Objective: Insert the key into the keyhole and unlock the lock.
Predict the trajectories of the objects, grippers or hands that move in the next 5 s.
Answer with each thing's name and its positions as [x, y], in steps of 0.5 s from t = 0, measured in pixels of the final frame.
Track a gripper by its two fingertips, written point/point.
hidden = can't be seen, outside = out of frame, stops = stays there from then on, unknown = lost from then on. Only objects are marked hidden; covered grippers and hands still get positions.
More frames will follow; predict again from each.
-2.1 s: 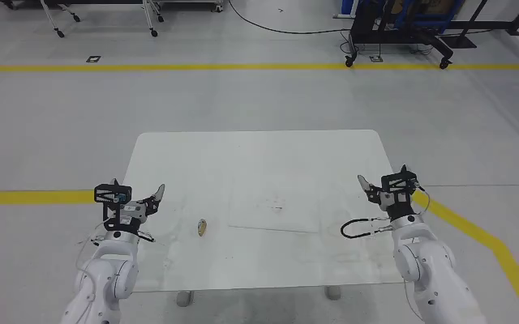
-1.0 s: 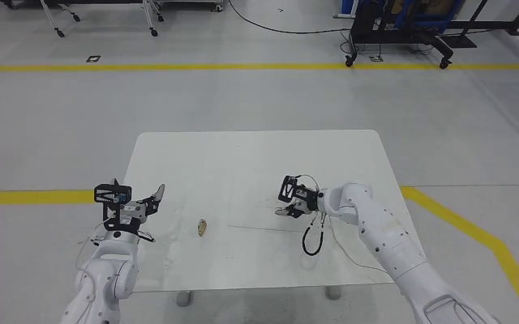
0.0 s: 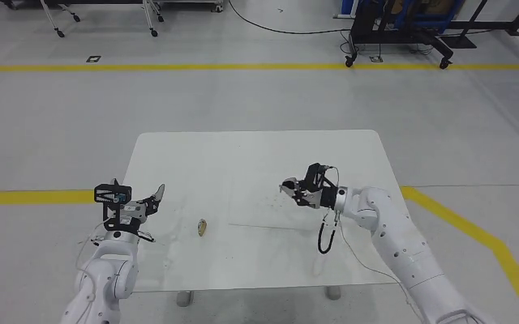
small silver key: [281, 189] [279, 185] [260, 187] [240, 189] [238, 188] [237, 187] [237, 187] [237, 187] [237, 186] [237, 189] [238, 197]
robot's left gripper: [117, 180]/[169, 186] [117, 180]/[169, 186] [158, 176]/[195, 182] [220, 179]/[221, 178] [234, 186]/[236, 188] [236, 187]/[236, 187] [234, 187]/[236, 190] [238, 189]/[238, 189] [236, 187]/[236, 187] [234, 189]/[234, 189] [239, 197]/[239, 197]
robot's right gripper: [280, 187]/[281, 187] [281, 181]/[281, 181] [272, 183]/[272, 183] [244, 183]/[244, 183] [240, 183]/[240, 183] [239, 183]/[239, 183] [239, 182]/[239, 182] [239, 182]/[239, 182] [239, 185]/[239, 185] [241, 190]/[239, 189] [240, 196]/[239, 195]

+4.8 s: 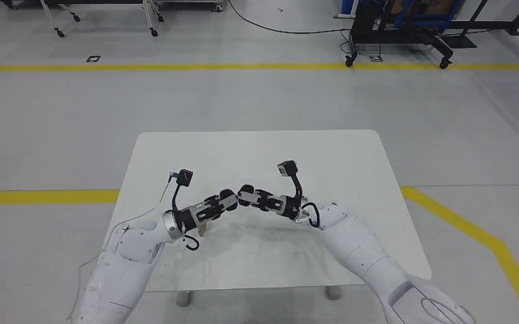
small silver key: [238, 196] [239, 198] [250, 189] [252, 188] [252, 188] [252, 188] [252, 188] [257, 183] [261, 178] [258, 185] [255, 192]
brass padlock: [202, 228] [202, 228] [202, 228] [202, 228] [202, 228] [202, 227] [204, 218] [213, 215] [221, 212] [227, 205] [232, 198]
robot's left gripper: [238, 196]/[238, 196] [239, 196]/[239, 196] [212, 178]/[224, 189] [180, 208]/[209, 243] [196, 217]/[209, 231] [203, 220]/[204, 221] [207, 210]/[207, 210] [216, 211]/[217, 211] [223, 204]/[223, 204] [227, 203]/[227, 202] [235, 192]/[235, 192]
robot's right gripper: [241, 195]/[239, 193] [240, 197]/[240, 197] [253, 190]/[253, 190] [255, 189]/[255, 189] [255, 189]/[255, 189] [255, 189]/[255, 189] [255, 189]/[255, 189] [259, 183]/[259, 183] [264, 180]/[264, 180] [261, 181]/[261, 181] [258, 193]/[258, 193]

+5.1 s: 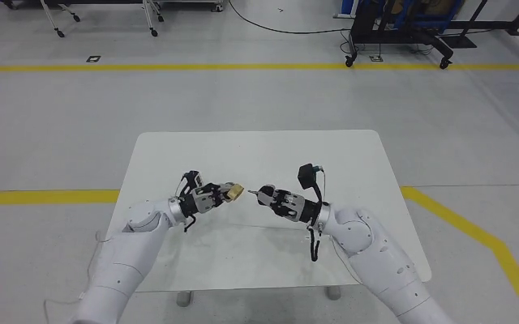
small silver key: [254, 192] [250, 189] [246, 187] [244, 184] [242, 181] [239, 179] [236, 178] [234, 178] [234, 180] [237, 183] [239, 185]
brass padlock: [233, 191] [235, 176] [232, 172] [231, 171] [230, 171] [230, 171] [230, 172] [226, 171] [227, 173] [229, 176] [230, 178]
robot's left gripper: [236, 185]/[236, 184] [238, 166]/[238, 166] [233, 161]/[233, 161] [232, 161]/[231, 161] [230, 160]/[230, 160] [230, 160]/[230, 160] [232, 162]/[232, 162] [225, 159]/[225, 159] [228, 162]/[228, 162] [230, 166]/[230, 166] [227, 168]/[227, 168]
robot's right gripper: [257, 194]/[257, 194] [254, 190]/[254, 190] [249, 187]/[249, 187] [245, 184]/[245, 184] [244, 181]/[244, 181] [238, 184]/[238, 184] [237, 181]/[237, 181] [239, 186]/[247, 180] [235, 184]/[237, 182] [239, 183]/[238, 183] [246, 184]/[246, 184]

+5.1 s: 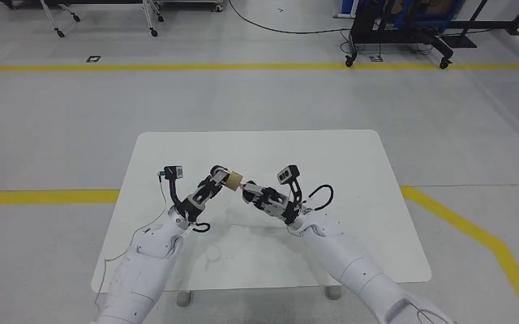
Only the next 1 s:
small silver key: [239, 185] [235, 212] [264, 215]
brass padlock: [230, 179] [242, 202] [261, 205]
robot's left gripper: [227, 168]/[227, 168] [251, 188]/[251, 188] [252, 195]/[264, 193]
robot's right gripper: [245, 185]/[244, 185] [299, 171]/[304, 166] [300, 171]/[307, 165]

